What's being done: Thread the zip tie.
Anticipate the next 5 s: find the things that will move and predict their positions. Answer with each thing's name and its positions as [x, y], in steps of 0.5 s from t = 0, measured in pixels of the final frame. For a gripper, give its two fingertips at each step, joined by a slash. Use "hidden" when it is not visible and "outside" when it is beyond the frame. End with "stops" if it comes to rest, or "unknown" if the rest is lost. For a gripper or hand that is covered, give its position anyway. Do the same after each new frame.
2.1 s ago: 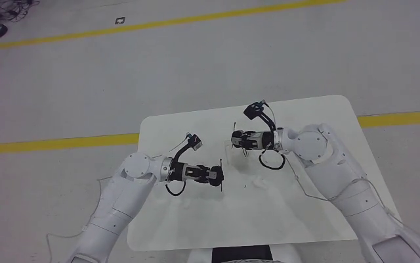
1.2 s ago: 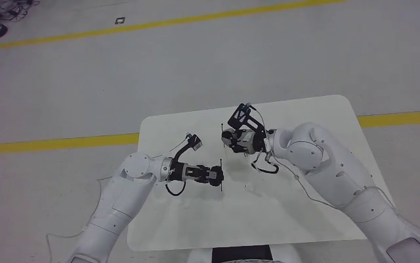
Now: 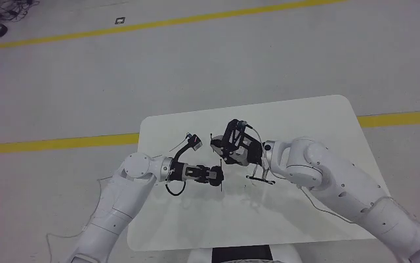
black zip tie: [212, 143] [211, 145] [217, 151] [225, 153] [223, 155] [222, 155] [222, 155] [222, 155] [222, 156] [223, 156] [224, 153]
right gripper: [211, 145]/[211, 143] [209, 146]/[210, 144] [215, 152]/[216, 150] [222, 154]/[224, 152] stops

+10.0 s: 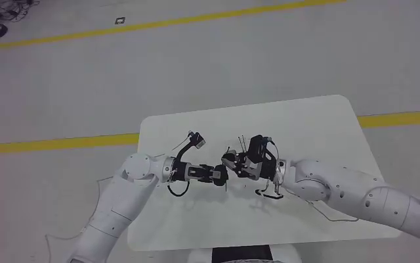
black zip tie: [224, 156] [224, 157] [224, 157] [224, 156] [224, 156] [223, 154] [223, 153] [221, 150] [220, 147] [219, 144] [217, 142]
right gripper: [222, 158]/[223, 156] [221, 159]/[223, 157] [223, 161]/[226, 154] [226, 162]/[232, 149] [229, 163]/[237, 143] [232, 166]/[242, 139] [234, 170]/[247, 136] [235, 168]/[248, 132] [235, 164]/[249, 128] [235, 161]/[249, 124] [226, 155]/[236, 129]

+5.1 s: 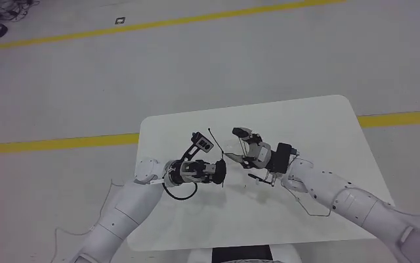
right gripper: [224, 154]/[232, 131] [221, 153]/[226, 135] [220, 155]/[224, 140] [221, 154]/[223, 143] [220, 155]/[222, 145] [220, 154]/[220, 148] stops

